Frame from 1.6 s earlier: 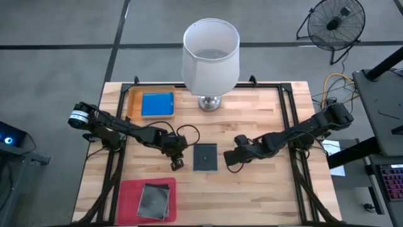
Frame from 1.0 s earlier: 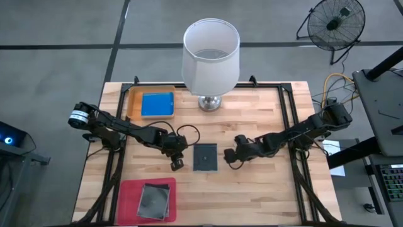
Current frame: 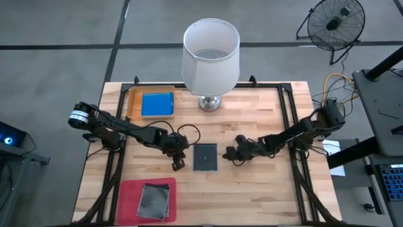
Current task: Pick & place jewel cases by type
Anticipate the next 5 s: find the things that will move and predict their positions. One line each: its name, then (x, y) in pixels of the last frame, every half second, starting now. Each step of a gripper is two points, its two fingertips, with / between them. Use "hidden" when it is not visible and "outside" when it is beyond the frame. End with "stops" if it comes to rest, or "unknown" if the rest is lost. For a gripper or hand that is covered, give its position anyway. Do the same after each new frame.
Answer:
black CD jewel case: (205, 157) (207, 157) (208, 157) (213, 156) (213, 156) (213, 155) (213, 154) (213, 154) (214, 153) stops
robot's left gripper: (185, 157)/(185, 157) (186, 159)/(186, 159) (194, 163)/(194, 163) (201, 165)/(201, 165) (194, 160)/(194, 160) (196, 155)/(196, 155) (198, 152)/(198, 152) (197, 152)/(197, 152) (197, 152)/(197, 152) (198, 152)/(198, 152) (202, 153)/(202, 153)
robot's right gripper: (223, 157)/(229, 157) (222, 157)/(227, 157) (221, 157)/(227, 157) (221, 157)/(227, 157) (222, 157)/(227, 157) (221, 155)/(227, 155) (221, 156)/(227, 155) (225, 156)/(231, 154) (229, 148)/(235, 147) (225, 149)/(231, 148) (222, 152)/(228, 150)

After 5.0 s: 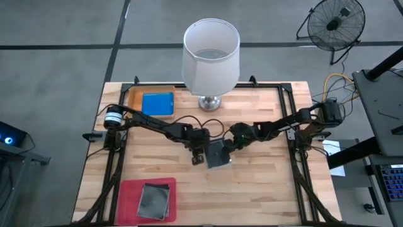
black CD jewel case: (217, 153) (217, 154) (217, 154) (217, 154) (217, 154) (217, 154) (217, 154) (217, 154) (219, 155) (227, 158) (237, 157)
robot's left gripper: (202, 153)/(202, 153) (203, 153)/(203, 153) (203, 153)/(203, 153) (203, 153)/(203, 153) (203, 153)/(203, 153) (203, 153)/(203, 153) (212, 151)/(212, 151) (212, 151)/(212, 151) (214, 150)/(214, 150) stops

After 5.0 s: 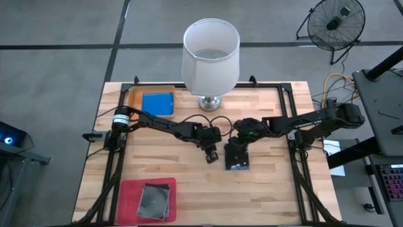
robot's left gripper: (216, 149)/(216, 149) (217, 156)/(217, 156) (218, 158)/(218, 158) (218, 160)/(218, 160) (216, 159)/(216, 159) (216, 159)/(216, 159) (216, 157)/(216, 157) (222, 157)/(222, 157) stops
robot's right gripper: (224, 147)/(229, 145) (235, 152)/(240, 148) (243, 155)/(248, 152) (250, 156)/(255, 153) (246, 159)/(251, 157) (248, 157)/(253, 156) (248, 157)/(253, 156) (246, 158)/(250, 157) stops

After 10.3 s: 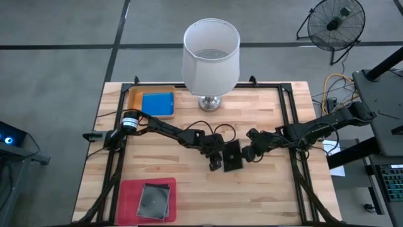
black CD jewel case: (232, 156) (235, 155) (236, 156) (237, 157) (231, 158) (212, 162) (188, 174) (184, 178) (198, 166) (212, 154) (221, 135)
robot's left gripper: (221, 158)/(221, 158) (226, 156)/(226, 156) (225, 156)/(225, 156) (221, 153)/(221, 153) (204, 142)/(204, 142) (182, 133)/(182, 133) (177, 132)/(177, 132) (174, 133)/(174, 133) (177, 127)/(177, 127) (181, 126)/(181, 126) (181, 122)/(181, 122)
robot's right gripper: (237, 156)/(241, 153) (236, 158)/(240, 155) (236, 158)/(239, 156) (241, 157)/(241, 157) (238, 159)/(238, 159) (221, 160)/(221, 159) (191, 172)/(192, 172) (186, 180)/(186, 180) (210, 164)/(210, 164) (221, 154)/(221, 154) (230, 139)/(230, 139)

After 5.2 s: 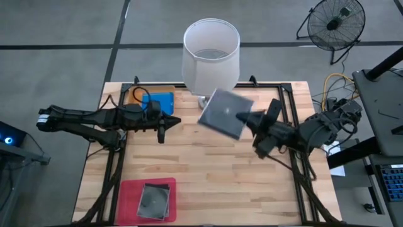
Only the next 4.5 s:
black CD jewel case: (226, 113) (226, 111) (226, 105) (227, 100) (229, 98) (231, 97) (229, 102) (227, 109) (225, 115) (223, 122)
robot's left gripper: (181, 120)/(181, 120) (181, 116)/(181, 116) (182, 112)/(182, 112) (180, 93)/(180, 93) (190, 88)/(192, 95) (195, 84)/(197, 96) (201, 87)/(203, 99) (208, 101)/(208, 112) (209, 108)/(209, 119) (210, 119)/(209, 130)
robot's right gripper: (236, 118)/(236, 117) (236, 112)/(236, 112) (235, 119)/(235, 119) (238, 100)/(238, 100) (237, 102)/(237, 102) (241, 98)/(241, 97) (240, 104)/(240, 104) (237, 108)/(237, 108) (234, 118)/(234, 117) (231, 124)/(231, 124)

